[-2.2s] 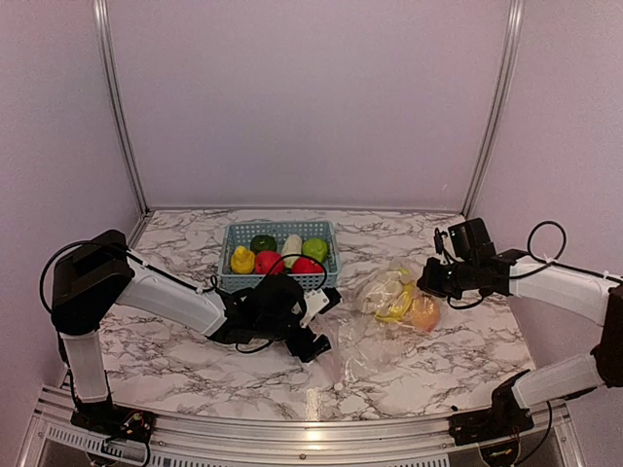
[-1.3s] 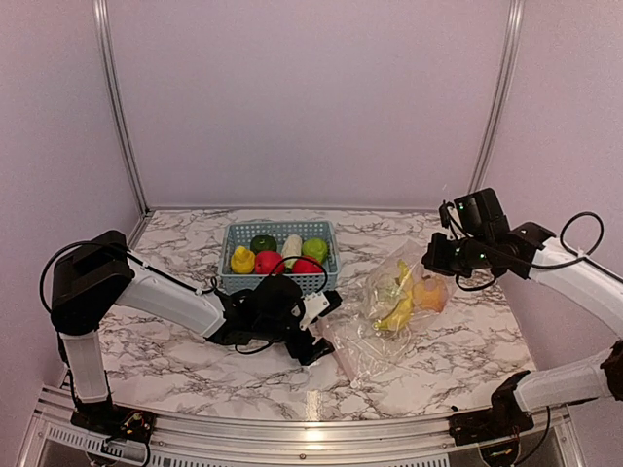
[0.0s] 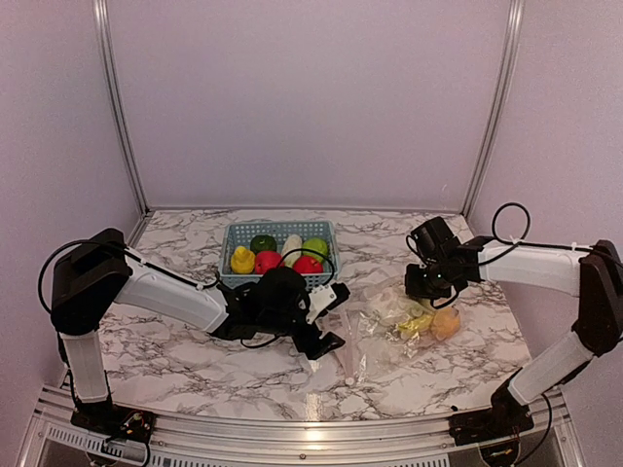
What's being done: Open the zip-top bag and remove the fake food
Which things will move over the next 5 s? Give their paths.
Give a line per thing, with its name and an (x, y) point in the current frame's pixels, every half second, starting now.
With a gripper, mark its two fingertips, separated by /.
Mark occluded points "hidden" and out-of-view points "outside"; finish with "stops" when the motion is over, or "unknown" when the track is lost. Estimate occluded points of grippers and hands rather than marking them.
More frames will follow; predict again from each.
white cauliflower: (391, 306) (379, 309) (379, 309) (378, 309) (378, 310) (379, 312) (381, 312) (384, 312) (387, 314) stops
yellow banana bunch: (414, 319) (407, 319) (406, 320) (406, 321) (404, 324) (402, 327) (402, 330) stops
robot's left gripper: (326, 314)/(343, 344) (326, 315)/(342, 346) (325, 316)/(342, 347) (325, 316)/(342, 347) (325, 316)/(342, 347) (336, 311)/(351, 343) (346, 303)/(360, 337) (342, 310)/(355, 346) (361, 301)/(373, 337) (368, 297)/(380, 332) (352, 302)/(366, 337)
robot's right gripper: (408, 290)/(415, 290) (388, 291)/(411, 292) (388, 280)/(406, 280) (380, 295)/(401, 296) (383, 291)/(386, 292) (386, 293)/(394, 294) (395, 296)/(402, 296) stops

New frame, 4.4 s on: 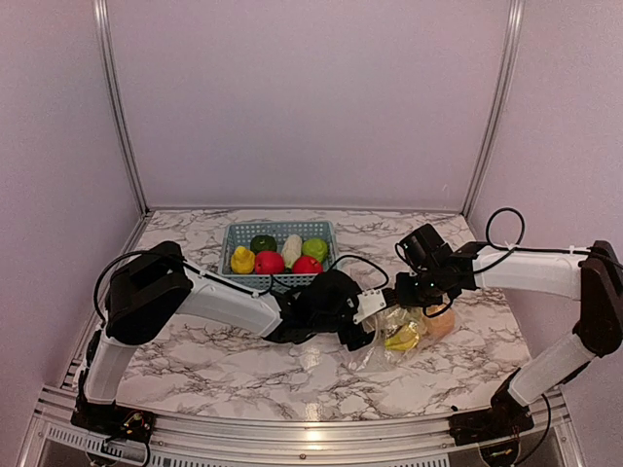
robot's left gripper: (367, 297)/(380, 332) (358, 299)/(372, 334) (337, 305)/(353, 340) (356, 289)/(372, 325) (360, 292)/(374, 328) (361, 295)/(374, 331) (360, 296)/(372, 330) (356, 300)/(367, 334) (358, 301)/(368, 330) (358, 313)/(362, 324) (353, 314)/(357, 323)

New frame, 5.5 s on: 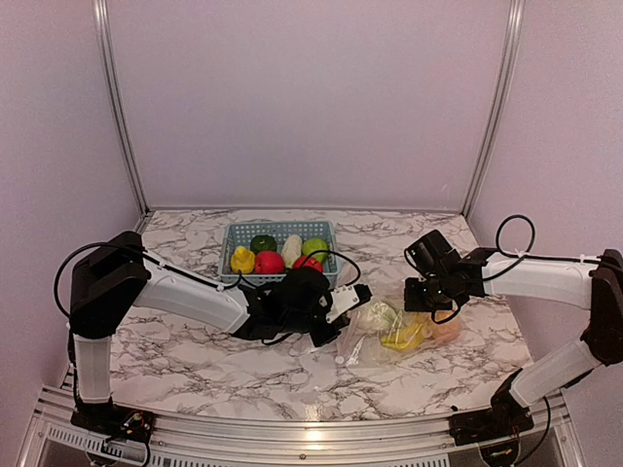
white cauliflower: (376, 315) (367, 308) (356, 303) (346, 303) (336, 303) (331, 303) (320, 286) (297, 238) (292, 235) (298, 236) (302, 240)
robot's left gripper: (345, 313)/(349, 322) (337, 308)/(341, 315) (327, 306)/(330, 313) (322, 307)/(325, 312) (308, 309)/(311, 315) (303, 309)/(306, 314) (292, 298)/(296, 303) (273, 248)/(277, 251) (276, 242)/(280, 245) (283, 245)/(287, 247) (266, 238)/(297, 254)
robot's right gripper: (414, 301)/(414, 301) (418, 292)/(418, 292) (419, 290)/(419, 290) (418, 292)/(418, 292) (417, 292)/(417, 292) (417, 292)/(417, 292) (417, 292)/(417, 292) (411, 283)/(419, 283) (410, 275)/(422, 275) (413, 270)/(425, 270) (414, 270)/(438, 272)

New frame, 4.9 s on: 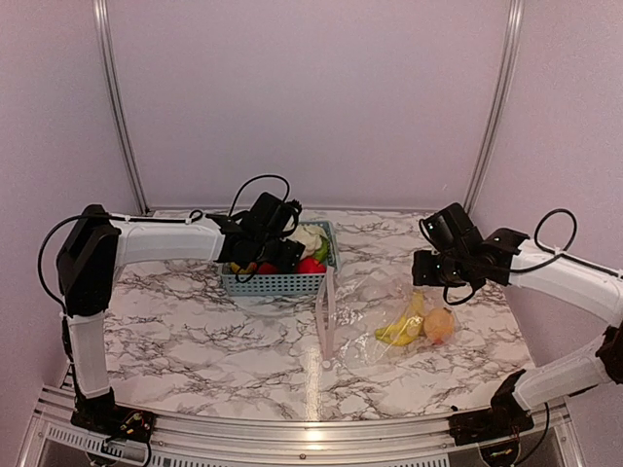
clear zip-top bag: (382, 319) (382, 319) (382, 319) (384, 320) (387, 324) (387, 334) (388, 335) (388, 334) (388, 335) (387, 338) (382, 341)
yellow banana bunch: (402, 327) (402, 327) (402, 327) (402, 327) (400, 327) (390, 327) (385, 327) (377, 328) (372, 328) (369, 329) (357, 332)
robot's left gripper: (269, 240)/(297, 255) (260, 239)/(292, 256) (285, 284)/(310, 308) (306, 306)/(326, 329) (324, 318)/(343, 342) (331, 320)/(348, 345) (326, 317)/(344, 343) (325, 318)/(343, 344) (322, 322)/(340, 348) (322, 322)/(340, 348) (322, 327)/(338, 355)
robot's right gripper: (413, 270)/(435, 272) (414, 281)/(443, 285) (425, 290)/(435, 292) (423, 299)/(426, 299) (420, 307)/(426, 307) (399, 310)/(416, 309) (393, 312)/(419, 308) (394, 314)/(415, 309) (391, 305)/(396, 304) (390, 335)/(393, 334) (374, 340)/(395, 336)

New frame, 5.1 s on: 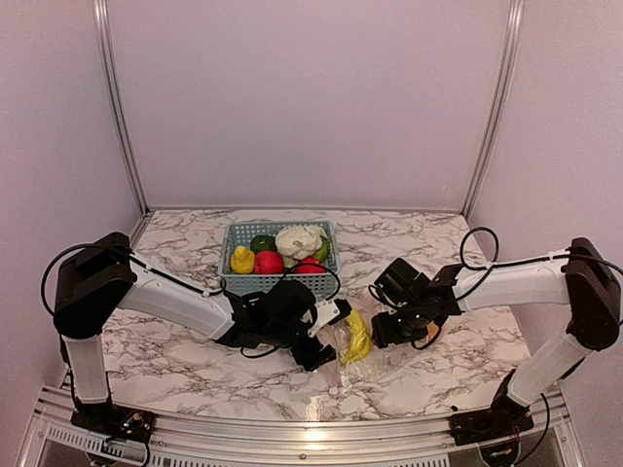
clear zip-top bag: (382, 341) (381, 341) (381, 341) (381, 341) (380, 337) (380, 335) (380, 338) (378, 342) (373, 345) (367, 343) (365, 342)
yellow banana bunch: (355, 333) (352, 335) (352, 333) (352, 330) (351, 323) (351, 320) (340, 330) (325, 342) (305, 355) (290, 347) (277, 298)
robot's left gripper: (321, 329)/(337, 357) (328, 338)/(340, 368) (336, 341)/(346, 366) (342, 350)/(347, 362) (340, 351)/(341, 353) (339, 348)/(340, 351) (330, 355)/(331, 358) (312, 363)/(312, 366) (291, 377)/(292, 379) (273, 379)/(274, 381) (265, 345)/(266, 347)
robot's right gripper: (373, 340)/(395, 336) (370, 341)/(397, 336) (370, 341)/(397, 336) (370, 341)/(397, 336) (373, 339)/(400, 335) (376, 337)/(403, 332) (382, 333)/(409, 328) (379, 326)/(407, 322) (376, 321)/(403, 316) (374, 314)/(401, 310) (371, 308)/(398, 304)

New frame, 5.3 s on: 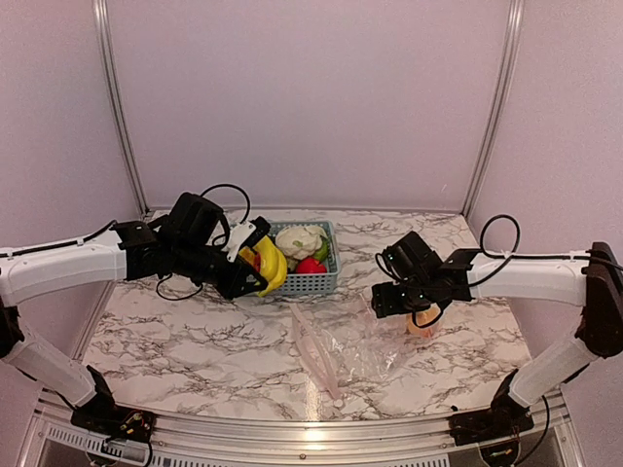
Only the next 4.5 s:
yellow banana bunch: (268, 264) (264, 244) (264, 245) (264, 247) (261, 249) stops
orange peach: (422, 321) (422, 321) (422, 321) (422, 321) (422, 321) (421, 321) (421, 321) (413, 322) (408, 319) (409, 318)
robot's left gripper: (263, 284)/(265, 285) (264, 255)/(266, 255) (265, 258)/(267, 259) (264, 255)/(276, 257) (248, 244)/(271, 247) (254, 273)/(276, 283) (267, 305)/(286, 319) (276, 323)/(294, 337) (282, 331)/(299, 344) (281, 335)/(296, 346)
robot's right gripper: (373, 304)/(400, 300) (373, 296)/(401, 293) (374, 293)/(402, 290) (379, 291)/(407, 289) (390, 290)/(423, 289) (416, 298)/(449, 301) (417, 306)/(439, 309) (417, 305)/(418, 306) (409, 300)/(409, 300) (409, 301)/(409, 301)

